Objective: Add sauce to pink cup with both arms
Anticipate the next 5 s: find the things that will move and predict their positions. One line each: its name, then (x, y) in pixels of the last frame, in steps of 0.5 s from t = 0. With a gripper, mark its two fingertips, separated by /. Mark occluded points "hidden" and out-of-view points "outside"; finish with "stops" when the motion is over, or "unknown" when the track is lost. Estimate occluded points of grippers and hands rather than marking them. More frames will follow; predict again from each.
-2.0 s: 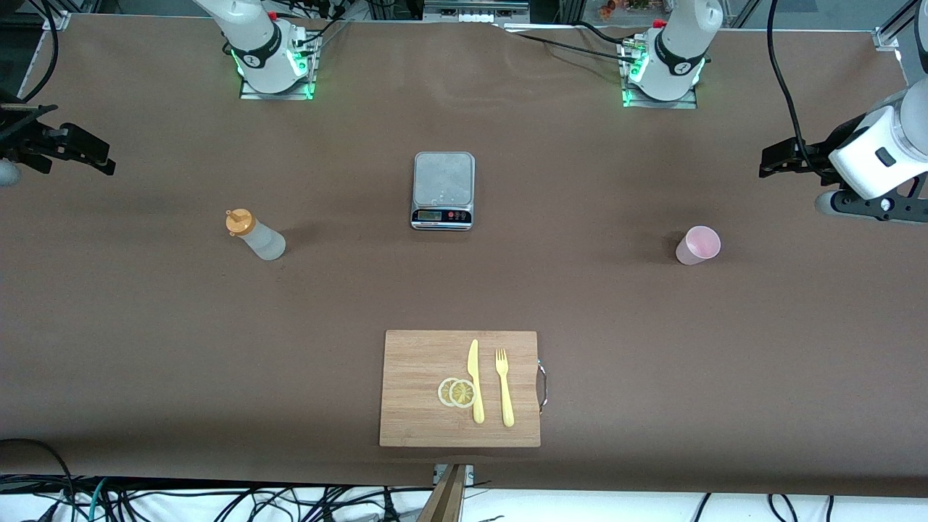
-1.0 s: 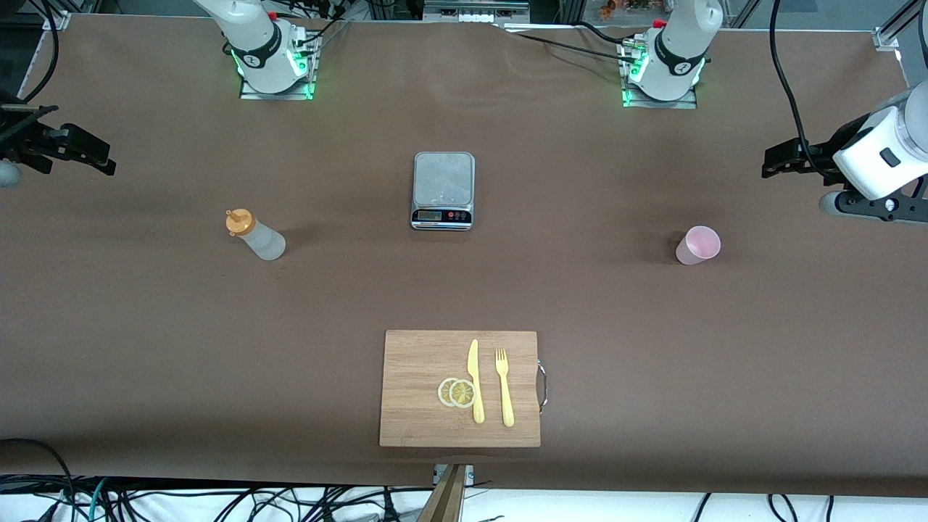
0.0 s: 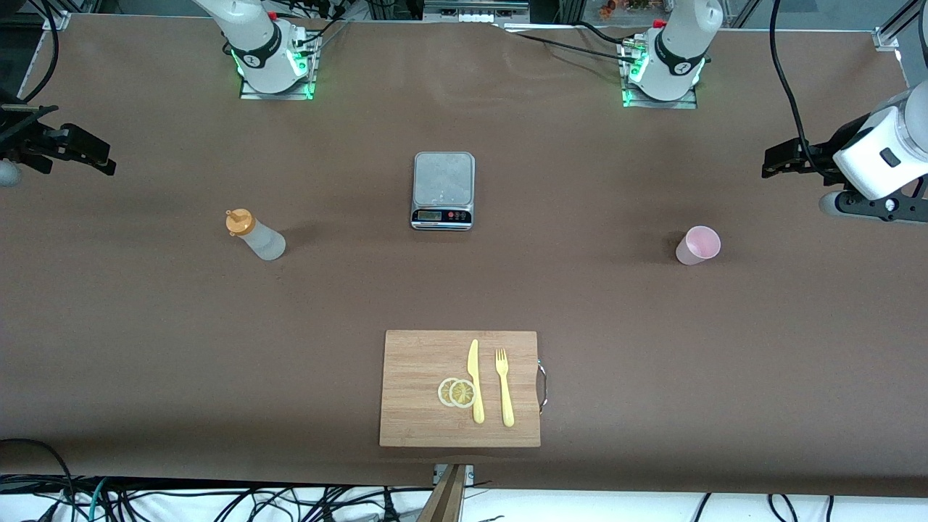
robot's left gripper: (766, 171)/(822, 178) (766, 171)/(822, 178) (766, 171)/(822, 178) (765, 171)/(821, 178) (762, 178)/(817, 184) (748, 215)/(799, 219) (729, 240)/(774, 242) (720, 242)/(760, 243) (710, 243)/(749, 244) (706, 244)/(745, 245) (704, 246)/(740, 247)

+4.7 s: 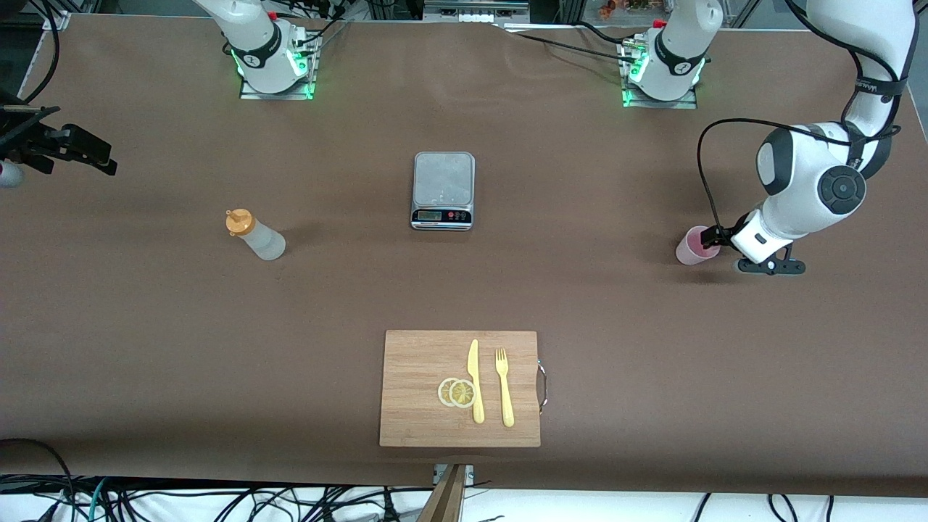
pink cup: (697, 245) (696, 248) (694, 251) (692, 254) (609, 235) (523, 210) hidden hidden hidden (434, 173) (434, 173)
robot's left gripper: (705, 245)/(743, 246) (704, 246)/(737, 248) (714, 248)/(723, 248) (710, 253)/(711, 253) (644, 251)/(645, 251) (535, 209)/(536, 209) (476, 181)/(477, 182) (454, 175)/(456, 175) (446, 171)/(457, 174) (440, 169)/(478, 178) (507, 177)/(556, 183)
robot's right gripper: (52, 168)/(111, 170) (52, 168)/(111, 170) (52, 168)/(111, 170) (52, 168)/(111, 170) (52, 168)/(111, 170) (53, 168)/(111, 170) (53, 168)/(112, 170) (62, 175)/(119, 177) (94, 200)/(147, 185) (141, 227)/(168, 192) (183, 243)/(187, 199)

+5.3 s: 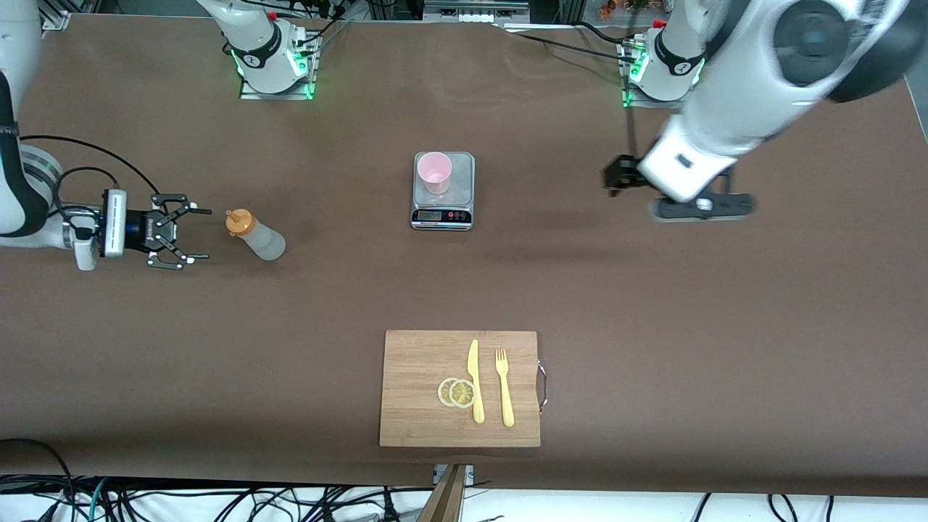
sauce bottle with orange cap: (257, 236) (257, 236) (263, 237) (269, 239) (275, 239) (308, 218) (346, 192) (364, 182) (371, 176) (377, 169) (377, 164)
robot's left gripper: (613, 190)/(666, 188) (740, 185)/(794, 187) (760, 177)/(817, 182) stops
robot's right gripper: (209, 255)/(211, 214) (247, 254)/(248, 216) (270, 250)/(267, 213) (288, 242)/(286, 223) (299, 242)/(295, 230) (319, 220)/(315, 208) (346, 200)/(344, 189) (361, 189)/(360, 177) (371, 183)/(370, 172) (369, 178)/(368, 167) (370, 174)/(369, 163)

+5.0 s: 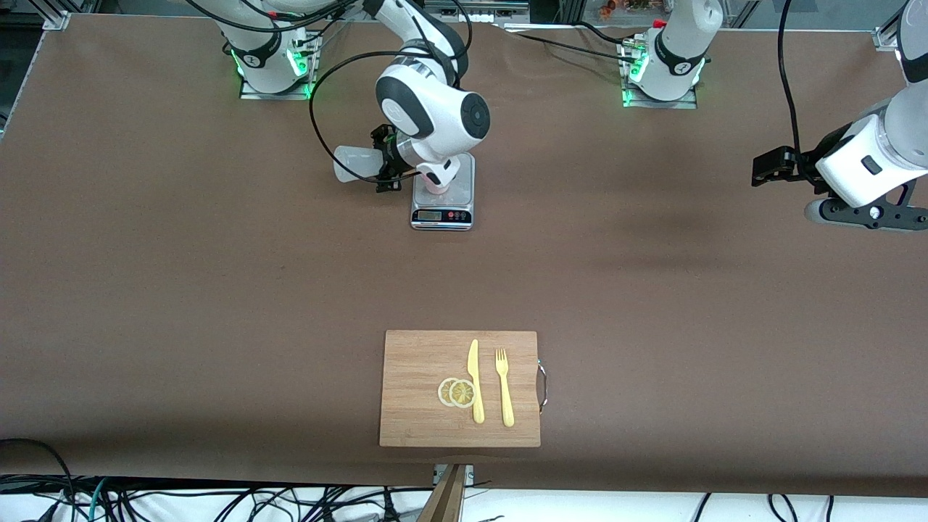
sauce bottle with orange cap: (377, 164) (378, 164) (367, 184) (329, 211) (282, 232) (265, 237) (253, 238) stops
robot's right gripper: (370, 174)/(369, 163) (371, 175)/(370, 164) (365, 191)/(364, 180) (337, 219)/(334, 207) (302, 237)/(299, 225) (271, 239)/(268, 228) (277, 239)/(274, 228) (270, 241)/(263, 217) (249, 245)/(238, 209) (206, 250)/(195, 212) (158, 244)/(159, 200)

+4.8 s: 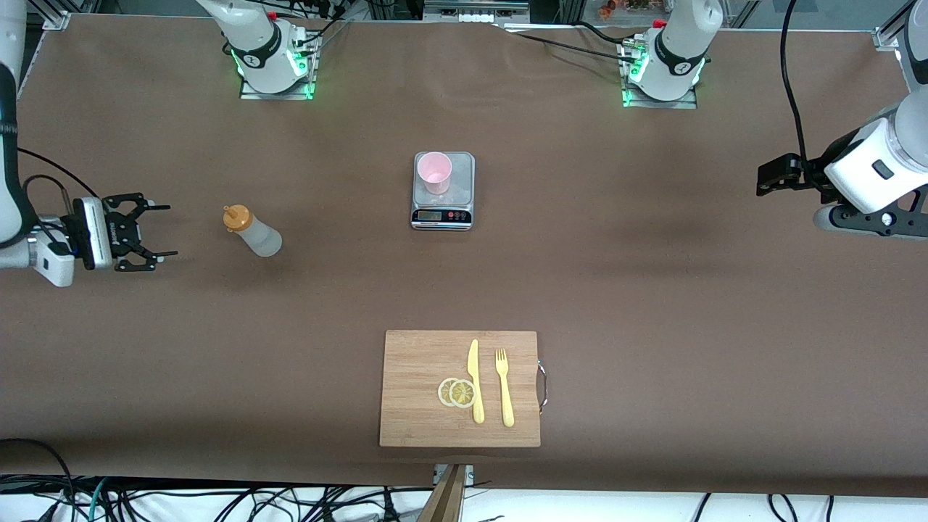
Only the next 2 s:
robot's right gripper: (173, 250)/(167, 208) (146, 234)/(159, 190) (135, 215)/(177, 185) (125, 198)/(181, 190) (76, 169)/(135, 172)

